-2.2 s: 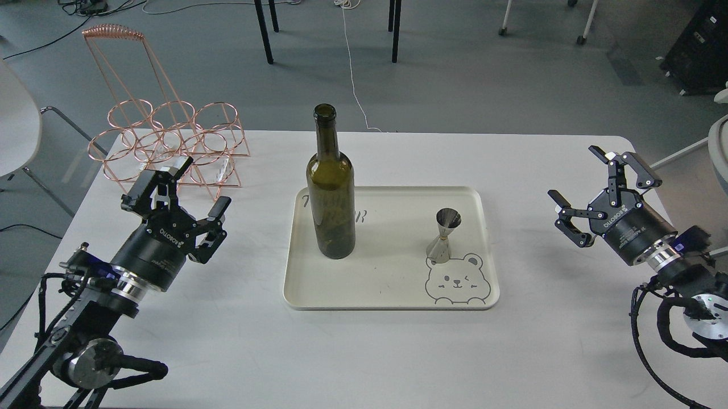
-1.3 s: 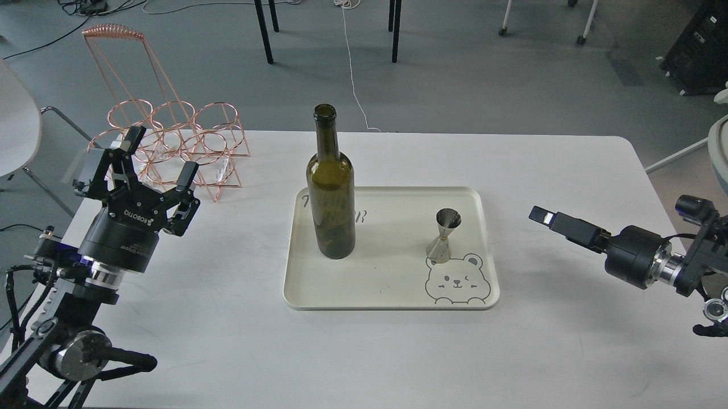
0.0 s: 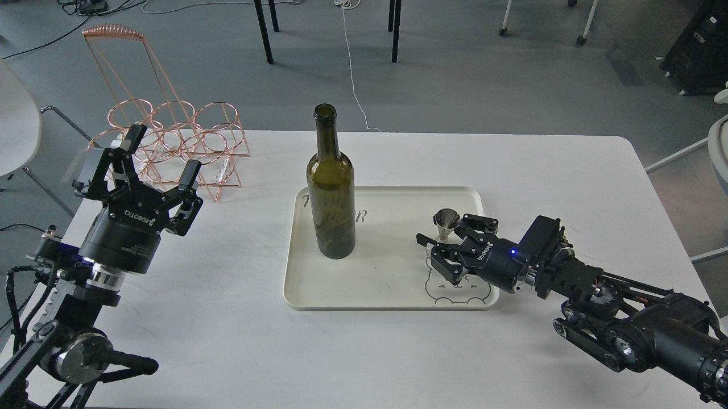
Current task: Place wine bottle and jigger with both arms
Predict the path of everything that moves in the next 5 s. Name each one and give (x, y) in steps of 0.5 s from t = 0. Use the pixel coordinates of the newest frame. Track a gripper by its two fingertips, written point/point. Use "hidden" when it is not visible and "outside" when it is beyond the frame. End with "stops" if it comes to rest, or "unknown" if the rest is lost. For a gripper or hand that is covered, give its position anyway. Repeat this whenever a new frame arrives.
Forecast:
steel jigger: (442, 236) (477, 215) (547, 197) (586, 213) (595, 220) (602, 225) stops
robot's left gripper: (146, 127)/(201, 161) (147, 126)/(202, 160) (147, 126)/(203, 159) (147, 126)/(203, 159) (147, 125)/(203, 158) (147, 125)/(203, 159) (149, 124)/(205, 158) (135, 112)/(191, 149) (257, 147)/(244, 146) (329, 156)/(302, 128) (355, 153)/(327, 127)
robot's right gripper: (419, 235)/(427, 225) (454, 193)/(460, 188) (543, 176)/(551, 174) (569, 196)/(578, 194) (566, 205)/(592, 200) (593, 216)/(632, 208) (601, 248)/(635, 240) (600, 133)/(591, 172) (570, 143)/(547, 185) stops

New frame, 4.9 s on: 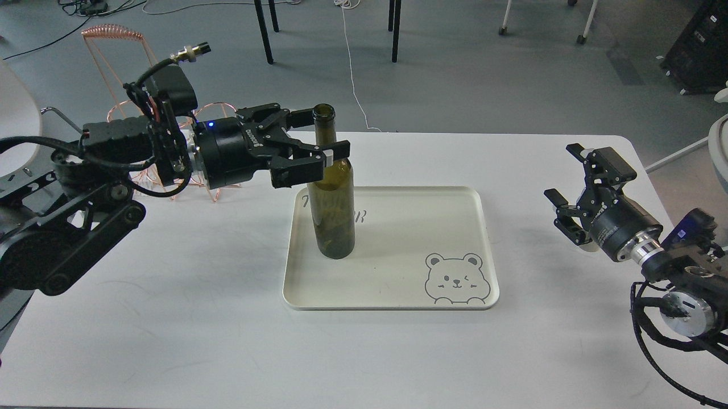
dark green wine bottle: (331, 191) (335, 173) (340, 147) (324, 116) (232, 72) (215, 73) (199, 75) (193, 75) (191, 85) (190, 100) (193, 112)
robot's left gripper: (351, 152)/(324, 126) (362, 147)/(341, 129) (361, 133)/(356, 128) (355, 16)/(349, 10) outside outside (219, 0)/outside (212, 4)/outside (209, 17)/(201, 12) (198, 35)/(190, 30) (203, 54)/(193, 48)
robot's right gripper: (571, 146)/(549, 188) (573, 146)/(551, 188) (573, 147)/(551, 188) (573, 147)/(551, 189) (573, 150)/(551, 192) (573, 152)/(552, 194) (574, 154)/(552, 195) (574, 154)/(553, 195) (575, 158)/(553, 199) stops

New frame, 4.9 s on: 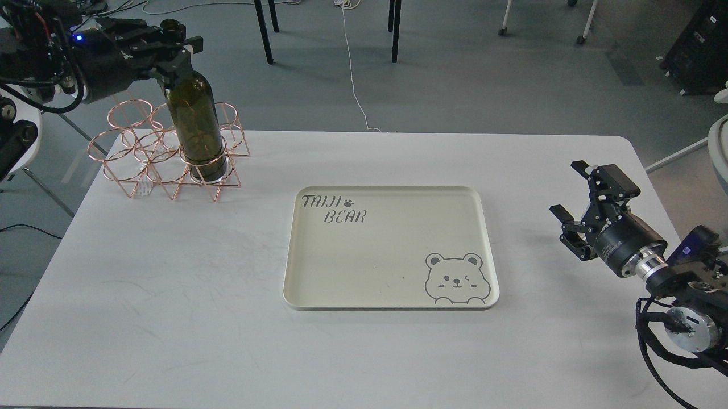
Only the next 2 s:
dark green wine bottle: (192, 110) (197, 119) (192, 127) stops
robot's left gripper: (203, 51)/(193, 45) (209, 64)/(186, 50) (213, 67)/(173, 44) (200, 58)/(159, 38) (175, 13)/(171, 40)
robot's right gripper: (576, 163)/(554, 204) (576, 163)/(555, 204) (576, 163)/(555, 204) (577, 162)/(555, 203) (574, 148)/(549, 189)

